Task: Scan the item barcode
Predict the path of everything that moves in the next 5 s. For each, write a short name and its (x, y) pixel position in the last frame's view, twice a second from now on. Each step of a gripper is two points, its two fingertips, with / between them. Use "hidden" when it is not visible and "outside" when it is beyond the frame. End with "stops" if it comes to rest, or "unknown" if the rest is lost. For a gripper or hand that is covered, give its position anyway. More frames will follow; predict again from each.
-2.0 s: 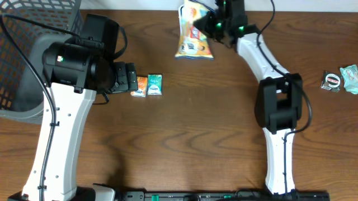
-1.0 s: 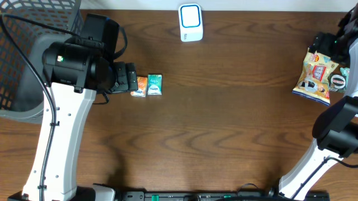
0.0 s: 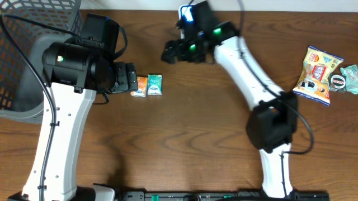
teal tissue pack: (154, 84) (155, 85) (159, 88) (175, 85) (184, 85) hidden hidden hidden hidden hidden hidden
robot's right gripper: (160, 60)/(181, 60) (150, 80)/(165, 83) (161, 92)/(161, 92) (176, 88)/(176, 88) (181, 85)/(181, 85) (207, 69)/(207, 69) (198, 5)/(198, 5) (196, 8)/(196, 8) (209, 19)/(209, 18) (281, 32)/(282, 32) (341, 63)/(343, 64)

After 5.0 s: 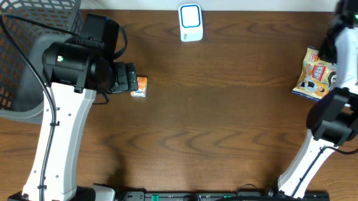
orange tissue pack: (139, 87) (139, 87) (139, 87) (139, 87) (141, 88) (144, 89) (146, 91) (173, 90) (207, 74) (217, 65) (209, 66)
robot's right gripper: (340, 62)/(341, 63) (326, 61)/(352, 72) (255, 31)/(272, 43) (172, 49)/(186, 51) (136, 78)/(151, 81) (135, 86)/(148, 88) (146, 93)/(146, 93) (181, 93)/(181, 93) (207, 76)/(207, 76) (221, 68)/(221, 68) (213, 70)/(213, 70)

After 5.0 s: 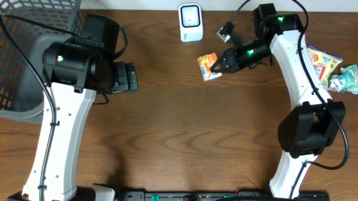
orange tissue pack: (209, 66) (211, 76) (210, 82) (210, 82) (210, 83) (210, 83) (209, 78) (209, 64) (211, 51) (211, 36) hidden
robot's right gripper: (213, 70)/(213, 70) (213, 80)/(213, 80) (213, 86)/(213, 86) (213, 86)/(213, 86) (213, 86)/(213, 86) (213, 87)/(213, 87) (212, 83)/(212, 83) (209, 65)/(209, 65) (209, 55)/(209, 55) (203, 10)/(203, 10) (192, 10)/(192, 10)

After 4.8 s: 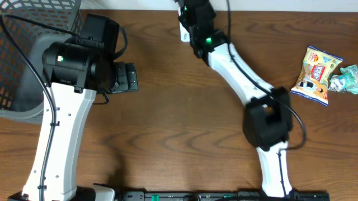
robot's right gripper: (194, 2)/(194, 2) (196, 14)/(196, 14) (204, 14)/(204, 14) (195, 17)/(195, 17) (203, 13)/(203, 13) (293, 24)/(293, 24) (344, 66)/(346, 67) (335, 72)/(353, 80) (327, 43)/(356, 61) (293, 77)/(329, 89) (287, 126)/(324, 138)

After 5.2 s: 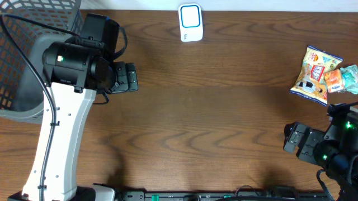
robot's right gripper: (287, 128)/(323, 140) (287, 129)/(323, 141) (284, 128)/(321, 135) (268, 122)/(301, 125) (252, 117)/(283, 112) stops

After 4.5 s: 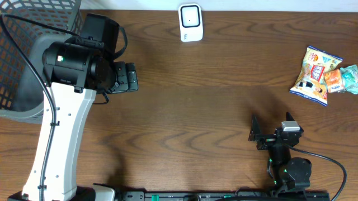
robot's left gripper: (92, 85)/(127, 81) (92, 85)/(127, 81) (92, 85)/(127, 81) (92, 85)/(127, 81) (92, 85)/(127, 81) (93, 90)/(127, 87) (101, 92)/(134, 86) (112, 107)/(142, 110) (100, 134)/(130, 135) (102, 125)/(130, 126) (103, 114)/(131, 116)

